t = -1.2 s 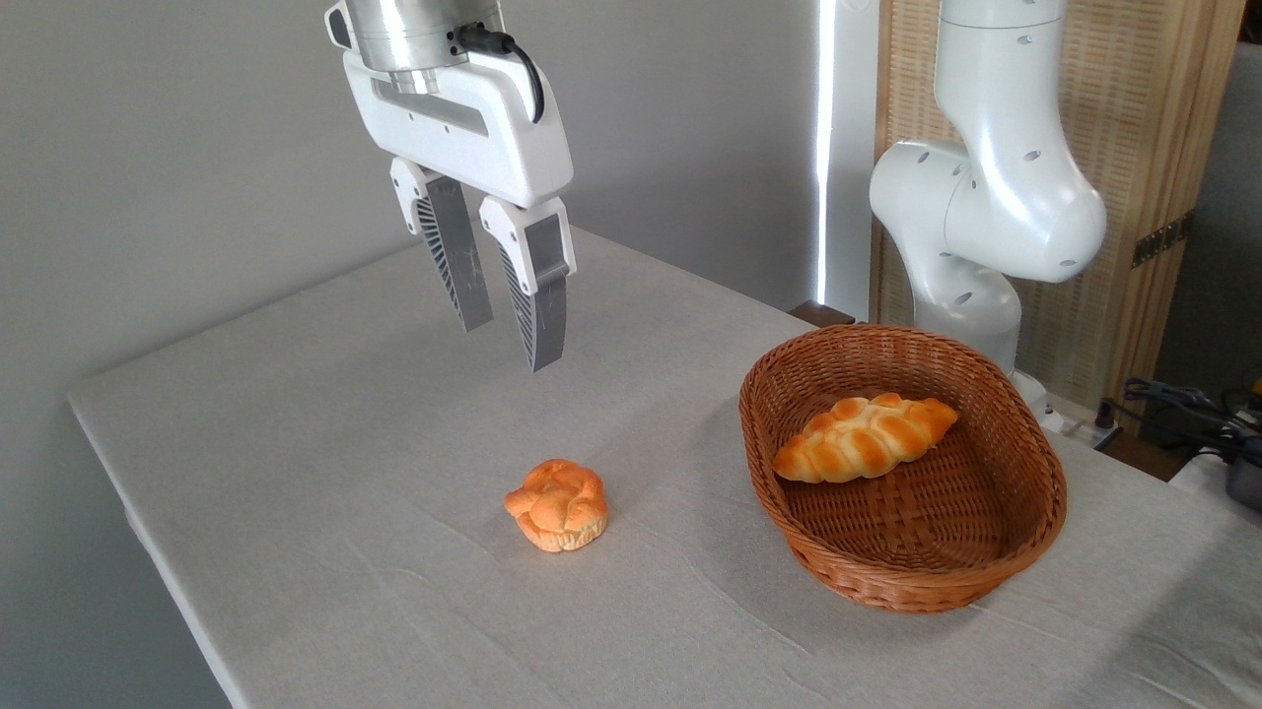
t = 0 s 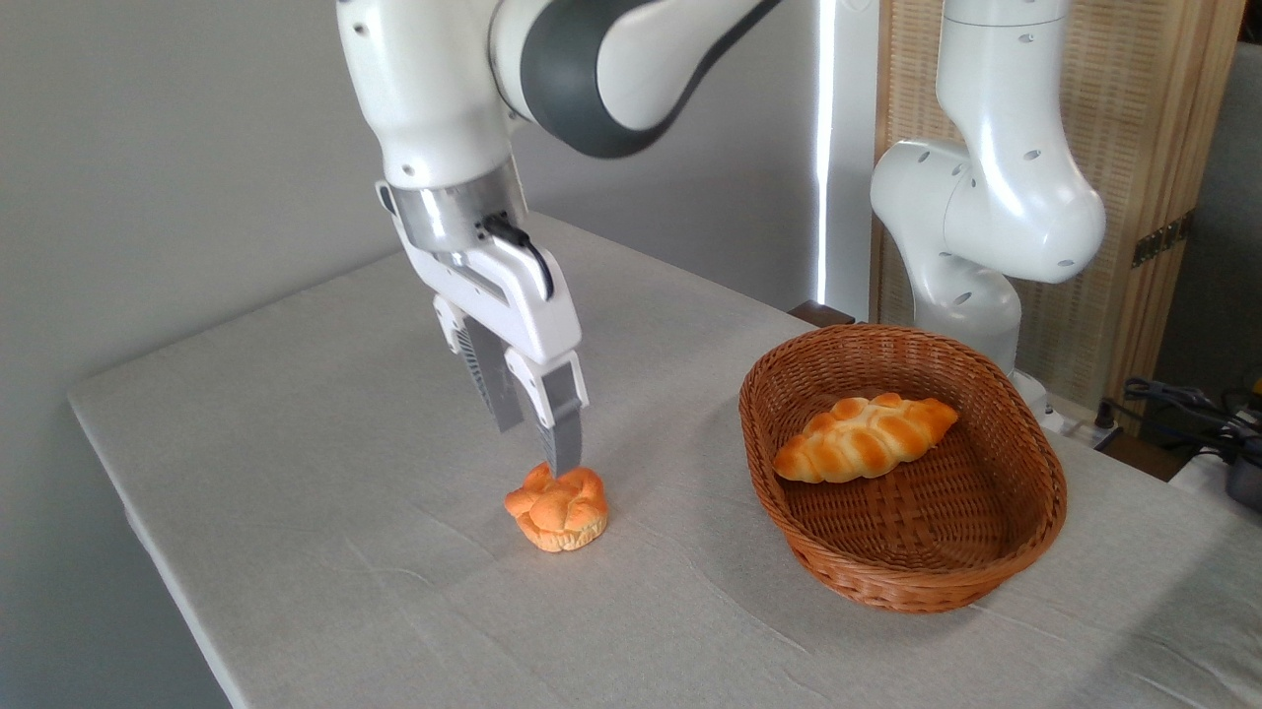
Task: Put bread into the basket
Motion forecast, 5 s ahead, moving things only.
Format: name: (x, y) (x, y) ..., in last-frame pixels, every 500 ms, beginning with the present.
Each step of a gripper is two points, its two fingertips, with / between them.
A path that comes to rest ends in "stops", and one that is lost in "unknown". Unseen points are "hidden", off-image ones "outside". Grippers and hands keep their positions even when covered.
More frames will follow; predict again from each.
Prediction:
round braided bread roll: (558, 504) (558, 504) (555, 504) (542, 470) (626, 458) (754, 463) (870, 468) stops
robot gripper: (511, 427)/(566, 473) (535, 463)/(583, 509) (545, 481)/(575, 510) (537, 447)/(559, 470) (622, 435)/(643, 459) (750, 440)/(769, 464) (864, 444)/(885, 471) (838, 428)/(880, 484) (674, 344)/(722, 406) (518, 323)/(583, 370) (481, 321)/(548, 364)

